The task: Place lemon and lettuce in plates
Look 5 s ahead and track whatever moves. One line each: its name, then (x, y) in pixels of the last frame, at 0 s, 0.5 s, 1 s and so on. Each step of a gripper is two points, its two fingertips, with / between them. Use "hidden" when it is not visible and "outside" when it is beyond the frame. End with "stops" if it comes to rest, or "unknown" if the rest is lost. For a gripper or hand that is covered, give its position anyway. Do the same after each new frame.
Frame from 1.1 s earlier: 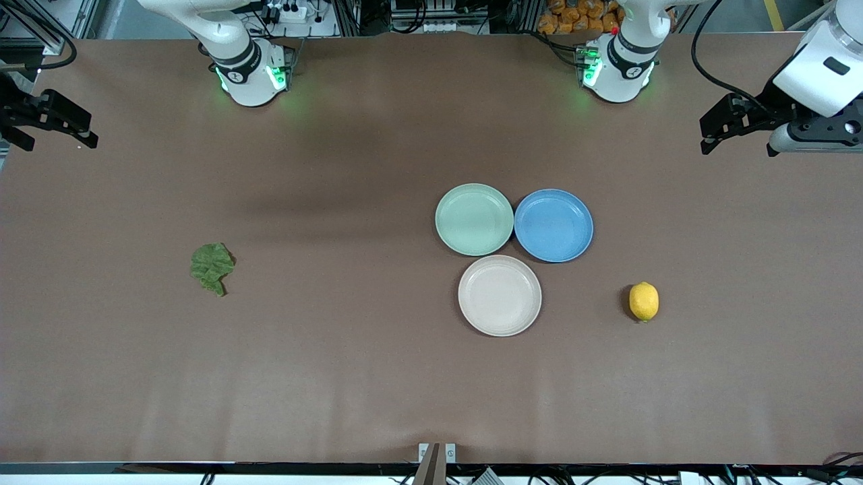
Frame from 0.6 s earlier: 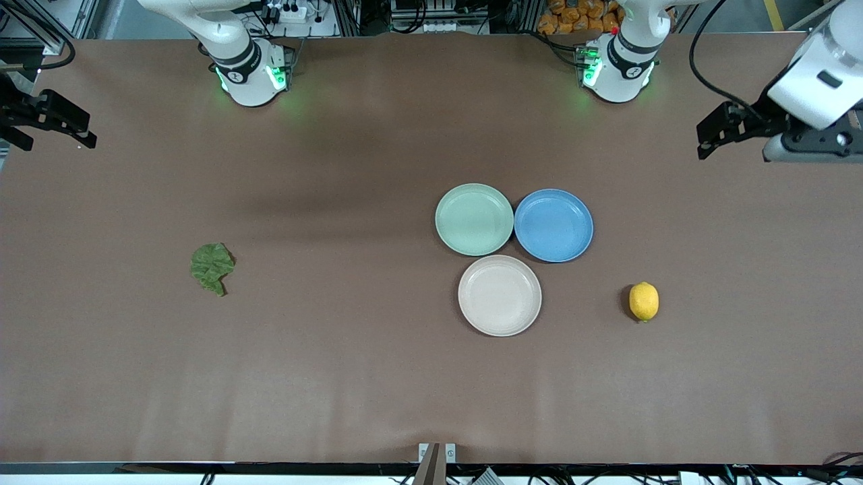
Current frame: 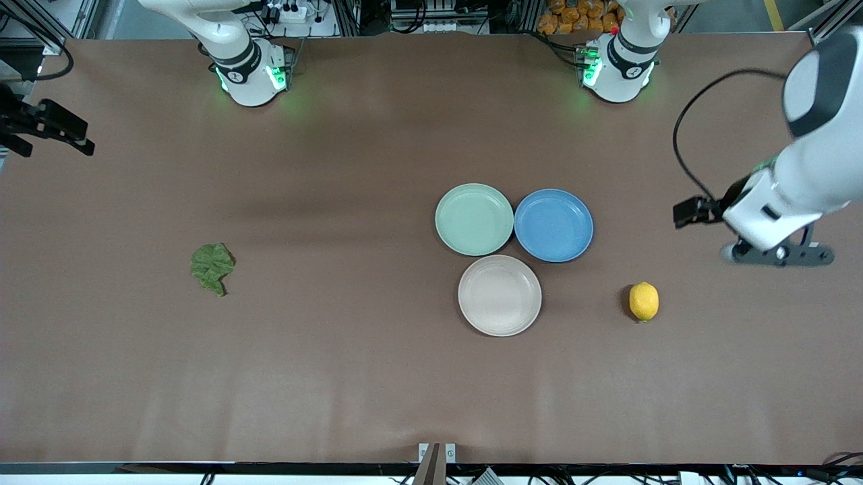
green lettuce leaf: (212, 268) (212, 268) (212, 268) (210, 270) (216, 270) (276, 256) (336, 241) (398, 227) (466, 215) (487, 219) (494, 221)
yellow lemon: (643, 302) (643, 302) (643, 302) (643, 302) hidden hidden hidden (596, 325) (535, 305) hidden hidden
robot's left gripper: (679, 225)/(731, 227) (652, 279)/(697, 281) (628, 296)/(667, 300) (625, 292)/(662, 297) (624, 293)/(660, 300) (630, 300)/(656, 305) (624, 318)/(651, 321) (581, 325)/(606, 321) (518, 303)/(543, 298) (500, 294)/(525, 288) (495, 295)/(530, 286)
robot's right gripper: (34, 152)/(91, 151) (132, 224)/(175, 223) (188, 253)/(224, 251) (196, 262)/(228, 261) (199, 267)/(215, 267) (201, 263)/(201, 263) (274, 245)/(275, 245) (419, 210)/(419, 210) (476, 194)/(481, 196) (456, 201)/(483, 214) (322, 172)/(363, 182)

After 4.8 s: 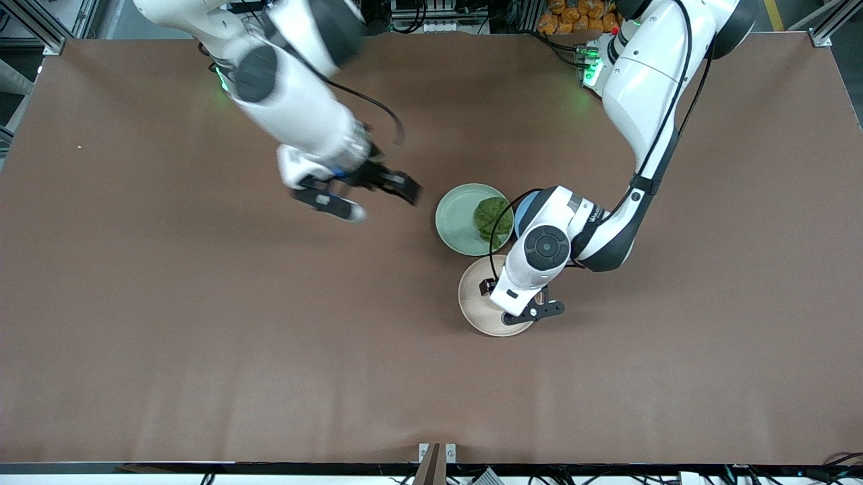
robot's left gripper: (491, 291)/(526, 283) (523, 313)/(558, 300) (552, 314)/(584, 296) (577, 294)/(604, 276) (604, 292)/(633, 273) (632, 259)/(668, 247) (668, 217)/(708, 208) (719, 216)/(766, 206) (747, 191)/(802, 185) (734, 189)/(791, 187) (739, 168)/(799, 170)
robot's right gripper: (378, 188)/(416, 201) (211, 156)/(258, 165) (90, 154)/(146, 156) (37, 153)/(93, 154) (53, 141)/(110, 139) (54, 140)/(111, 135) (56, 137)/(113, 132) (42, 133)/(101, 128) (38, 130)/(99, 125) stops

